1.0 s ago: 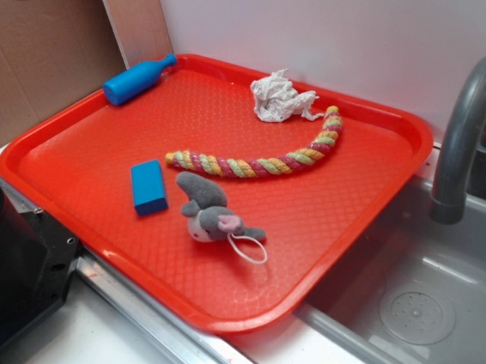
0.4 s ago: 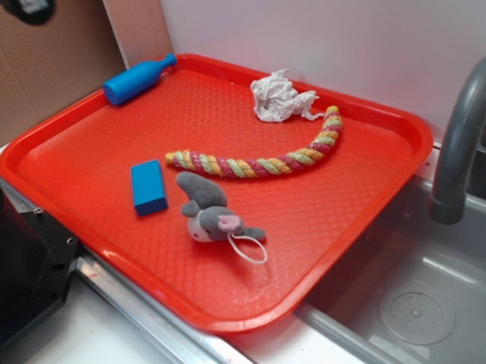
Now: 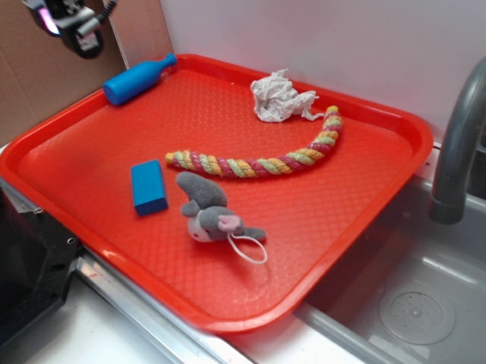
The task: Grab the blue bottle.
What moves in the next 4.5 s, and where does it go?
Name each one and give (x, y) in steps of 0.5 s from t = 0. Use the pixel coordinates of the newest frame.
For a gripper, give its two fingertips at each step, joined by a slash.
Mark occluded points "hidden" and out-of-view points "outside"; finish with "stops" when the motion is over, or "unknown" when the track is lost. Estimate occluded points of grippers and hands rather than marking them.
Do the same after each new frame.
blue bottle: (137, 80) (137, 80) (137, 80) (137, 80) (137, 80) (138, 80) (143, 81) (150, 83) (162, 82) (155, 89)
robot's right gripper: (64, 33)/(92, 49) (78, 41)/(104, 58) (89, 61)/(121, 70) (114, 69)/(144, 79) (94, 79)/(132, 87) (102, 76)/(138, 84) (118, 81)/(153, 90) (141, 91)/(177, 101) (151, 96)/(186, 105) (159, 95)/(187, 99)

